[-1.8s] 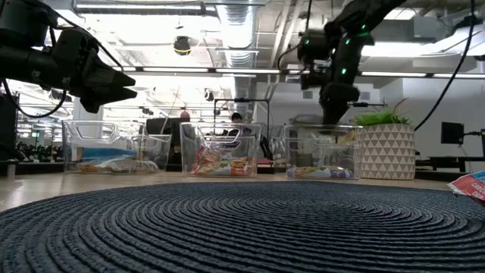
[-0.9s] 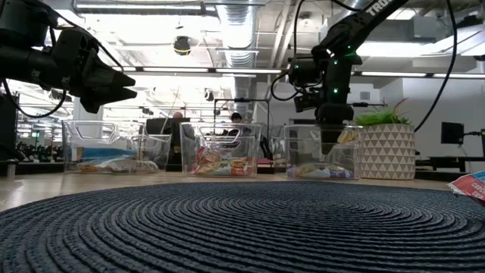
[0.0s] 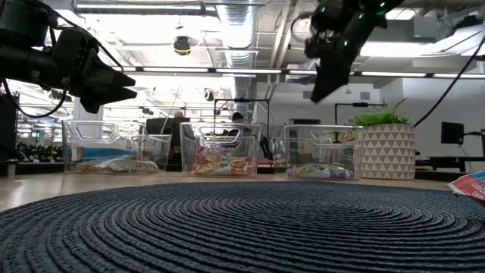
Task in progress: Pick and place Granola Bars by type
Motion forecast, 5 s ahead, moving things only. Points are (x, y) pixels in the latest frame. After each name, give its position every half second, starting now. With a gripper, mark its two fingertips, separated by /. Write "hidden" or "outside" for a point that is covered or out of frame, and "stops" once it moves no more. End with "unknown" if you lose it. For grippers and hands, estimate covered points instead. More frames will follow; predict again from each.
robot's right gripper: (313, 101)/(315, 103) (314, 53)/(317, 58) (321, 41)/(322, 49) (337, 4)/(331, 19) outside outside outside outside outside outside outside

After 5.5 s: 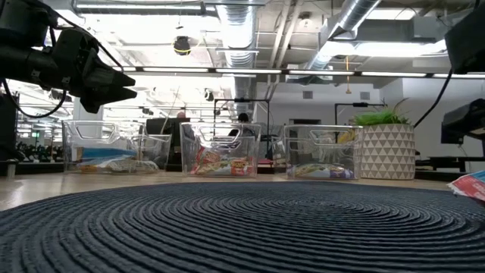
blue and red granola bar: (471, 187) (472, 185) (428, 134) (303, 54) (223, 15) (218, 24) (230, 59) (242, 71) (236, 96) (234, 109) (232, 123)
robot's right gripper: outside outside outside/(483, 156) (286, 60)/(285, 64) (209, 10)/(209, 13) (213, 25)/(214, 27) (229, 61)/(229, 62) (240, 74)/(240, 73) (234, 97)/(234, 97) (227, 121)/(227, 120) (228, 125)/(228, 125)

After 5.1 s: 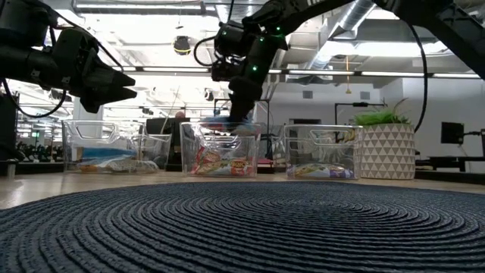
blue and red granola bar: (231, 126) (226, 147) (223, 158) stops
robot's right gripper: (231, 129)/(231, 129) (232, 128)/(232, 129) (232, 126)/(232, 127) (226, 75)/(227, 77) (243, 67)/(244, 70) (302, 81)/(302, 85) (393, 107)/(391, 111) outside outside outside outside

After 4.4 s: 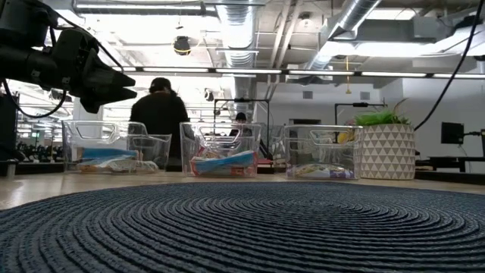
purple and yellow granola bar: hidden hidden hidden hidden (465, 140) (389, 92) (305, 46) (307, 60) (309, 75) (314, 88) (320, 102)
robot's right gripper: outside outside outside outside outside (371, 89)/(369, 94) (298, 45)/(297, 50) (279, 36)/(279, 39) (290, 68)/(291, 69) (311, 96)/(311, 94) (320, 106)/(318, 105)

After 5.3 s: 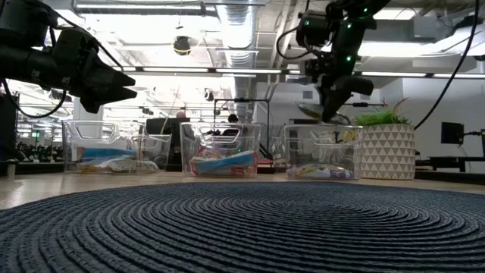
purple and yellow granola bar: (324, 114) (325, 139) (326, 144) (323, 160) stops
robot's right gripper: (325, 120)/(323, 119) (329, 146)/(326, 146) (329, 150)/(327, 149) (333, 149)/(326, 148) (325, 110)/(322, 111) (331, 72)/(332, 81) (360, 34)/(354, 51) (388, 14)/(376, 34) (405, 10)/(391, 30) (417, 19)/(402, 38) (389, 56)/(381, 69)

